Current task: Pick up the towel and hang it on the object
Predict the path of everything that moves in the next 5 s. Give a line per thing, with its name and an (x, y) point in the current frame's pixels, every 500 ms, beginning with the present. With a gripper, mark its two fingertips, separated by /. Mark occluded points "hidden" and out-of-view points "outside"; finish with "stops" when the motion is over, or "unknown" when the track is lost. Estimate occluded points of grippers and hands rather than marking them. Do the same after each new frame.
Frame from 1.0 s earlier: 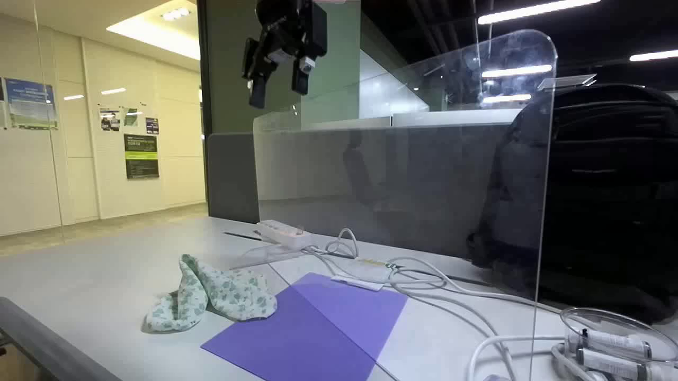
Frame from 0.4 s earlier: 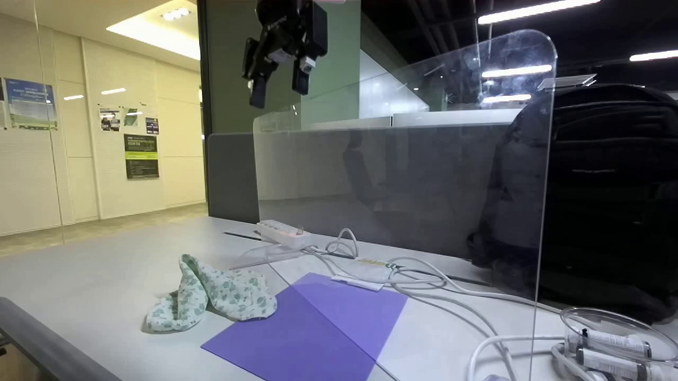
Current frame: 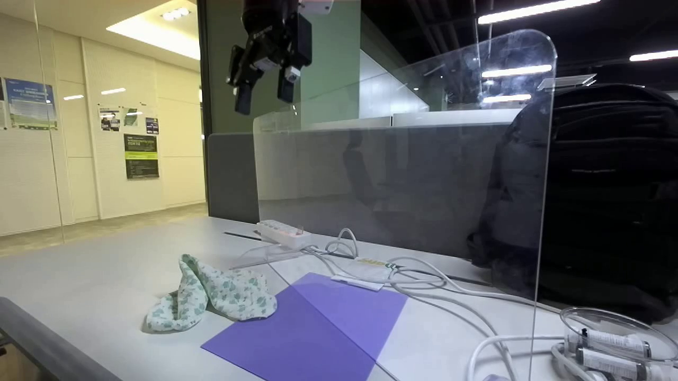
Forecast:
green floral towel: (211, 295) (211, 295) (211, 295) (211, 295) (211, 295) (211, 295) (211, 295) (211, 295) (210, 295) (209, 296) (189, 289)
gripper: (285, 102)/(245, 114) (247, 162)/(208, 165) (240, 194)/(204, 194) (241, 193)/(205, 193) (242, 200)/(201, 205) (235, 226)/(190, 237) (221, 247)/(176, 258) (221, 254)/(177, 263) (216, 259)/(190, 264) (197, 265)/(194, 265) (178, 245)/(177, 245)

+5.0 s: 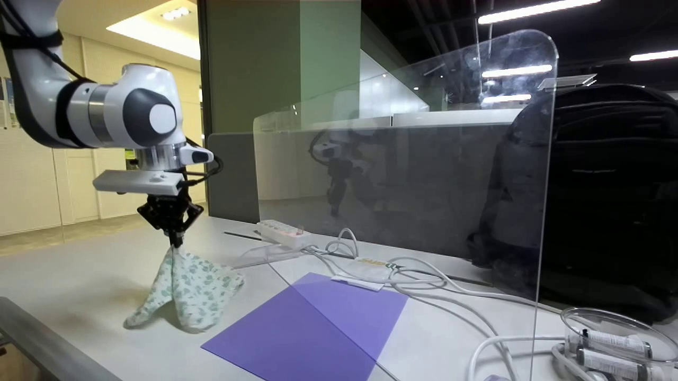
green floral towel: (189, 289) (184, 197) (177, 178) (197, 137) (234, 78) (268, 70) (275, 88) (270, 104) (266, 114) (267, 120) (268, 130)
gripper: (178, 245)/(177, 245) (185, 151)/(184, 151) (185, 126)/(184, 126) (186, 97)/(185, 97) (225, 21)/(224, 21) (270, 19)/(270, 19) (273, 39)/(272, 39) (265, 59)/(265, 59) (261, 73)/(261, 73) (261, 79)/(252, 81) (262, 69)/(237, 76)

